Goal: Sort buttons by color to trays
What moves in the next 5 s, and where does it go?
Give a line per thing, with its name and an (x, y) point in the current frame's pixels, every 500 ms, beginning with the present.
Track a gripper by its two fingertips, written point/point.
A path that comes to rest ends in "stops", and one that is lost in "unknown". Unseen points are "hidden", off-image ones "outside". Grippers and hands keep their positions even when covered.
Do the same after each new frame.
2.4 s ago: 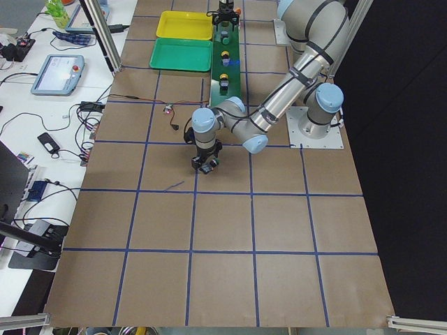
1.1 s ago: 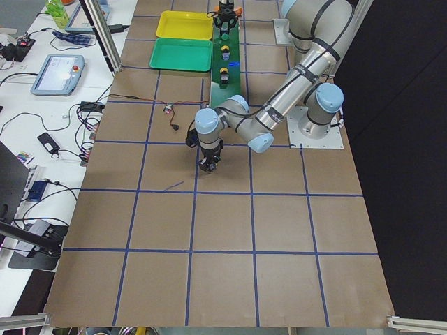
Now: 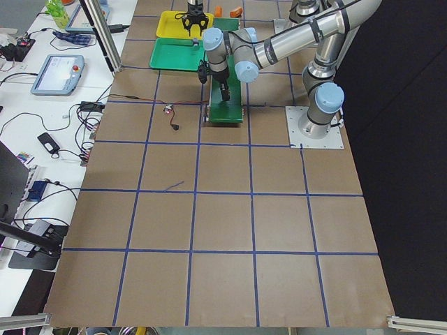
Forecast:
yellow push button: hidden hidden (224, 66) (224, 64) (224, 62) (224, 60) (224, 58) (224, 56) (224, 54) (224, 52) (224, 50)
green push button: (225, 96) (225, 94) (225, 93) (225, 91) (225, 88) (225, 86) (225, 83) (225, 80) (225, 78) (226, 75) (225, 73)
robot's left gripper: (227, 100)/(225, 88) (226, 98)/(223, 84) (215, 87)/(213, 73) (217, 67)/(215, 52) (216, 57)/(215, 42) stops
robot's right gripper: (200, 37)/(191, 37) (206, 35)/(190, 35) (219, 28)/(204, 29) (228, 28)/(214, 29) (232, 29)/(218, 30) (234, 31)/(219, 32) (235, 36)/(220, 36) (235, 39)/(220, 39) (229, 39)/(222, 39) (210, 30)/(204, 29) (196, 21)/(190, 20)

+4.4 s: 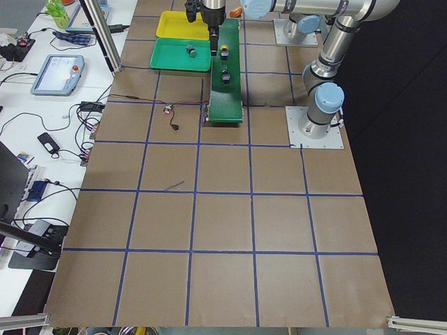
yellow push button: (224, 52) (224, 50) (224, 48) (224, 46) (224, 44) (224, 41) (224, 39) (224, 37) (224, 34) hidden hidden
green push button: (226, 75) (225, 73) (225, 71) (225, 69) (225, 67) (226, 64) (226, 61) (226, 59) (226, 57) (226, 55) (226, 53)
robot's right gripper: (215, 32)/(209, 31) (197, 22)/(190, 21) (198, 19)/(190, 18) (206, 16)/(192, 15) (224, 21)/(210, 22) (232, 28)/(218, 29) (231, 34)/(217, 35) (232, 37)/(217, 37) (230, 38)/(220, 38) (222, 35)/(215, 34) (204, 23)/(198, 22)

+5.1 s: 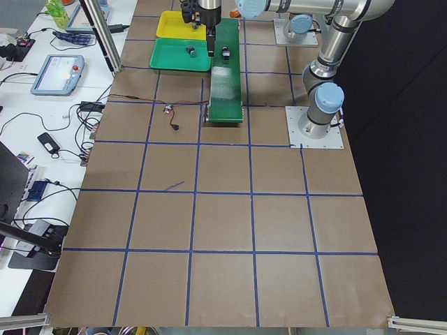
green push button: (226, 52) (226, 50) (226, 49) (226, 47) (226, 44) (226, 42) (226, 41) (224, 39) (213, 36) (203, 33) (202, 39)
robot's right gripper: (203, 21)/(196, 21) (204, 20)/(195, 20) (215, 21)/(201, 21) (229, 30)/(214, 30) (232, 36)/(217, 36) (232, 38)/(218, 38) (233, 40)/(219, 40) (231, 41)/(220, 40) (225, 39)/(218, 39) (202, 36)/(196, 35) (198, 35)/(190, 34)

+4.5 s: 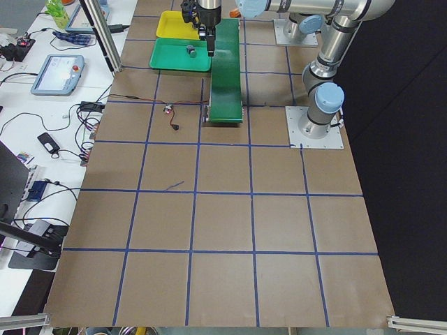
green push button: (202, 33) (202, 40) (202, 46) stops
robot's right gripper: (201, 35)/(194, 35) (198, 35)/(189, 34) (201, 30)/(186, 29) (207, 7)/(191, 7) outside outside outside outside outside outside outside

